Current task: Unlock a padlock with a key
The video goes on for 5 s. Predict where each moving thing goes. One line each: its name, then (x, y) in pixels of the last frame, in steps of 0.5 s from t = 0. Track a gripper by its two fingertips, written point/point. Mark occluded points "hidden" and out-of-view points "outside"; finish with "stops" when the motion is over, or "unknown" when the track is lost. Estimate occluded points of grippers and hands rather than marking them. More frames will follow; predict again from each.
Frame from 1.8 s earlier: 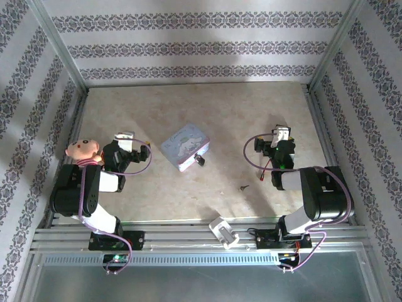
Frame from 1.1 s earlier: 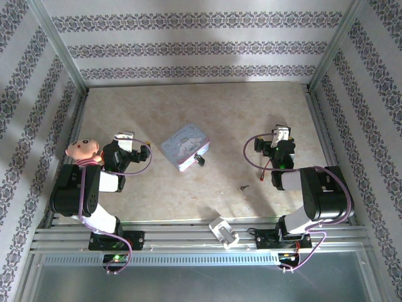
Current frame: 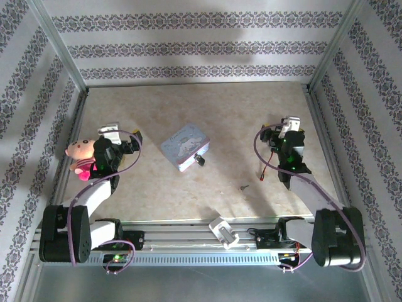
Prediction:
light blue tin box: (185, 147) (185, 147) (188, 145) (194, 141) (197, 139) stops
small black padlock: (199, 160) (199, 160) (200, 159) (204, 156) stops
robot's left gripper: (116, 131)/(137, 130) (141, 147)/(161, 144) (165, 164)/(184, 161) (177, 152)/(195, 150) (179, 142)/(196, 141) (177, 139)/(195, 138) (176, 138)/(194, 137) stops
robot's right gripper: (267, 125)/(290, 128) (256, 152)/(277, 155) (247, 177)/(263, 179) (245, 190)/(255, 194) (239, 192)/(247, 195) (236, 188)/(241, 190) (241, 187)/(242, 187) (238, 185)/(248, 189) (235, 184)/(246, 188) (239, 190)/(249, 193) (244, 191)/(252, 195)

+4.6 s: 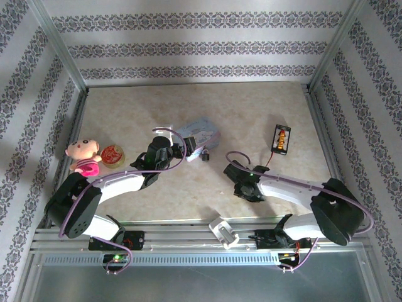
robot's left gripper: (173, 138)/(193, 138) (173, 138)/(193, 138) (173, 138)/(192, 138) (172, 139)/(192, 138) (166, 139)/(186, 137) (172, 140)/(191, 142) (195, 150)/(204, 161) (209, 156)/(213, 170) (211, 153)/(215, 162) (213, 151)/(215, 158) (214, 155)/(214, 155)
robot's right gripper: (241, 192)/(250, 195) (242, 190)/(251, 193) (242, 189)/(247, 192) (245, 191)/(246, 192) (243, 185)/(243, 185) (230, 169)/(230, 169) (222, 155)/(222, 155) (217, 150)/(217, 150) stops

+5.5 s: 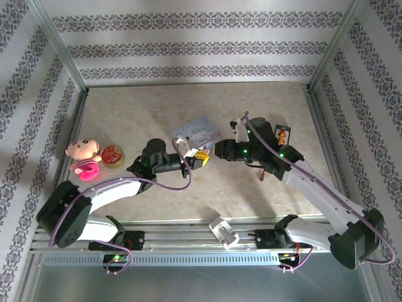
small metal key: (213, 153) (212, 157) (200, 165) (200, 166) (199, 166) (202, 163) (210, 145) (210, 135) (207, 133) stops
robot's left gripper: (209, 157)/(209, 157) (200, 168)/(200, 168) (197, 173)/(197, 173) (197, 172)/(197, 172) (197, 172)/(197, 172) (191, 159)/(196, 171) (187, 139)/(200, 150) (197, 136)/(204, 142) (201, 130)/(204, 133) stops
robot's right gripper: (214, 149)/(218, 150) (212, 153)/(217, 151) (200, 164)/(202, 160) (197, 167)/(200, 163) (198, 167)/(199, 166) (204, 162)/(204, 162) (214, 142)/(214, 142) (212, 134)/(212, 134) (210, 131)/(210, 131) stops

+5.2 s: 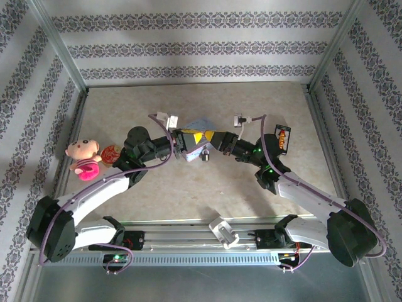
small metal key: (203, 134) (202, 141) (200, 150) (199, 153) (198, 152) (197, 152) (196, 151) (204, 146) (224, 147) (229, 157) (231, 163)
robot's left gripper: (201, 134)/(201, 134) (193, 139)/(193, 139) (196, 153)/(196, 153) (197, 155)/(197, 155) (196, 155)/(196, 155) (195, 154)/(195, 154) (194, 154)/(194, 154) (179, 136)/(193, 147) (170, 146)/(190, 144) (189, 157)/(206, 156) (203, 154)/(217, 153)
robot's right gripper: (206, 133)/(207, 133) (204, 139)/(208, 137) (201, 149)/(202, 145) (198, 152)/(199, 149) (198, 152)/(198, 150) (198, 152)/(198, 150) (197, 153)/(197, 153) (208, 143)/(208, 143) (228, 148)/(228, 148) (232, 158)/(232, 158) (233, 166)/(233, 166)

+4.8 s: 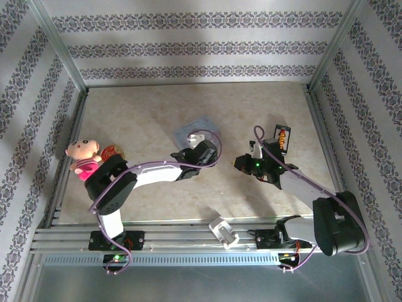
small metal key: (231, 162) (231, 165) (231, 165) (231, 165) (230, 165) (229, 165) (223, 164) (219, 163) (224, 163) (231, 162) (235, 164)
robot's left gripper: (199, 155)/(213, 153) (200, 154)/(213, 153) (198, 153)/(211, 153) (197, 153)/(209, 151) (197, 153)/(208, 151) (200, 152)/(206, 151) (204, 155)/(209, 154) (208, 154)/(209, 154) (201, 158)/(215, 152) (205, 151)/(219, 148) (203, 156)/(214, 154)
robot's right gripper: (234, 163)/(234, 163) (233, 164)/(233, 164) (233, 164)/(233, 164) (232, 165)/(232, 165) (232, 165)/(232, 165) (232, 165)/(232, 165) (221, 167)/(221, 167) (219, 165)/(219, 165) (225, 164)/(225, 164) (234, 162)/(234, 162) (237, 164)/(237, 164)

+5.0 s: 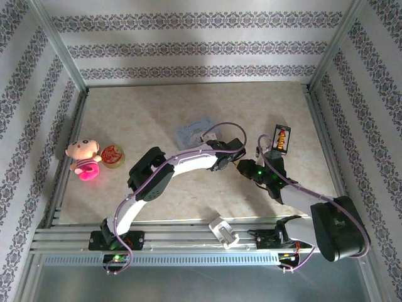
small metal key: (235, 164) (236, 164) (237, 165) (233, 167) (227, 169) (222, 167) (220, 164) (218, 161) (217, 163) (218, 162) (218, 160)
robot's left gripper: (203, 156)/(215, 153) (202, 157)/(213, 154) (203, 155)/(212, 153) (206, 155)/(211, 153) (206, 158)/(211, 155) (209, 156)/(213, 153) (211, 156)/(215, 152) stops
robot's right gripper: (237, 164)/(237, 164) (239, 165)/(239, 165) (239, 165)/(239, 165) (238, 167)/(238, 167) (228, 169)/(228, 169) (222, 166)/(222, 166) (221, 161)/(221, 161) stops

